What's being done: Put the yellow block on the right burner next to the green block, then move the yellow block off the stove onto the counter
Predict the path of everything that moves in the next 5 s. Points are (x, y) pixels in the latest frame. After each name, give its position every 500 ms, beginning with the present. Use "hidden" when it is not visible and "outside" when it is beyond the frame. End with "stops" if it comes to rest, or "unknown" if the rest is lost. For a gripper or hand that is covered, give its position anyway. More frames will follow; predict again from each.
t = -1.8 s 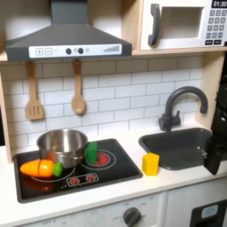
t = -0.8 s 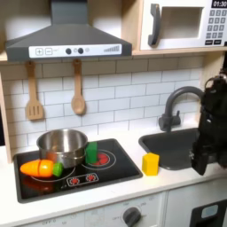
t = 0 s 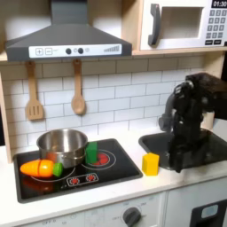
yellow block: (150, 164) (150, 164) (150, 164) (150, 164) (150, 164) (150, 164) (150, 164) (150, 165) (151, 165) (150, 158) (143, 154)
gripper: (187, 162) (175, 158) (166, 151) (159, 152) (156, 153) (154, 157) (152, 160) (151, 161) (153, 162) (152, 151) (147, 145)

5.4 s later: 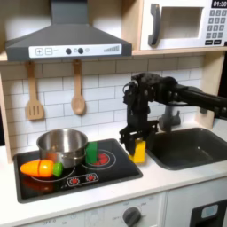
yellow block: (137, 151) (131, 155) (124, 158) (119, 161) (121, 163) stops
gripper: (138, 147) (125, 147) (119, 150) (120, 157) (122, 158) (123, 156) (118, 151) (112, 148) (105, 151) (99, 147) (94, 145)

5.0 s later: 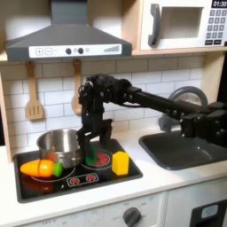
green block: (91, 153) (90, 153) (88, 153) (91, 153) (97, 152) (99, 154) (99, 154) (98, 154) (96, 155) stops
gripper: (94, 145) (90, 147) (83, 147) (82, 149) (97, 152) (97, 152) (97, 153) (97, 154) (100, 158) (101, 161) (102, 156)

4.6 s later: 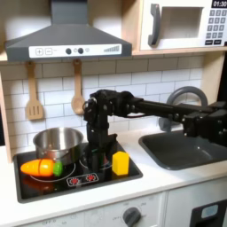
yellow block: (120, 164) (120, 164) (120, 164) (120, 164) (120, 164) (120, 164) (120, 164) (120, 164) (121, 164) (123, 164) (128, 165)
gripper: (101, 161) (102, 153) (107, 143) (116, 142) (123, 147) (124, 151) (123, 151) (120, 155) (119, 155) (121, 154) (122, 155)

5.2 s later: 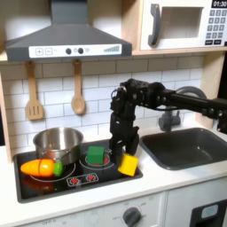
yellow block: (128, 165) (129, 167) (135, 182) stops
gripper: (122, 155) (118, 156) (110, 152) (109, 150) (111, 146) (113, 139) (119, 134) (128, 137) (140, 135) (151, 141) (155, 158)

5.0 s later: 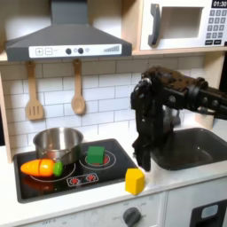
gripper: (155, 158) (161, 179) (161, 193) (158, 196) (156, 203) (156, 209) (152, 210) (147, 204) (143, 198) (144, 197) (145, 196)

